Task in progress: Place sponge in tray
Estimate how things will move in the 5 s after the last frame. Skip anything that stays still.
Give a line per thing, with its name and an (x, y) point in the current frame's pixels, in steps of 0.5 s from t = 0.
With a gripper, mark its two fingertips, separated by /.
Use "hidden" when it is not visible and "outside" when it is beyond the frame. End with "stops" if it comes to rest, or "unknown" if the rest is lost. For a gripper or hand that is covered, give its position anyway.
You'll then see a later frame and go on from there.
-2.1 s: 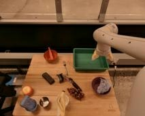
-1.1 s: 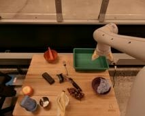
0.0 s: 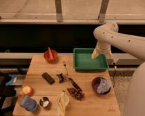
robot's right gripper: (95, 58)/(112, 58) (84, 60)/(100, 56) (65, 69)/(79, 59) (50, 78)/(58, 63) (49, 80)/(56, 65) (39, 87)/(45, 72) (32, 93)/(39, 77) (29, 97)/(35, 81) (29, 98)/(35, 82) (26, 105)/(33, 87) (25, 109)/(32, 91)

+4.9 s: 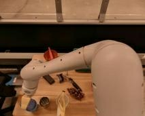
blue sponge: (29, 103) (30, 104) (30, 104) (30, 102) (31, 99) (34, 93) (43, 87) (54, 82) (65, 77) (75, 72) (77, 72)
light blue cup: (31, 106) (31, 106) (31, 106) (32, 104) (33, 103) stops
robot's right gripper: (25, 108)/(32, 90) (24, 110)/(31, 92) (25, 108)/(30, 97) (27, 102)/(27, 101) (27, 98)/(28, 97) (30, 92)/(31, 91) (40, 85)/(41, 84) (55, 75)/(55, 75) (70, 70)/(71, 69) (75, 69)/(76, 68) (75, 69)/(76, 68)

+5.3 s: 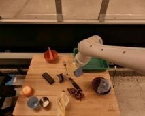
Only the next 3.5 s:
blue sponge: (78, 71) (84, 64) (86, 59) (86, 58) (86, 59) (85, 61) (85, 60) (85, 60)
robot's right gripper: (77, 68)/(78, 67) (85, 59)/(86, 59) (87, 55)/(88, 55) (85, 55)/(88, 54) (82, 57)/(92, 55) (82, 59)/(92, 57) (82, 59)/(93, 57) (84, 53)/(95, 51)

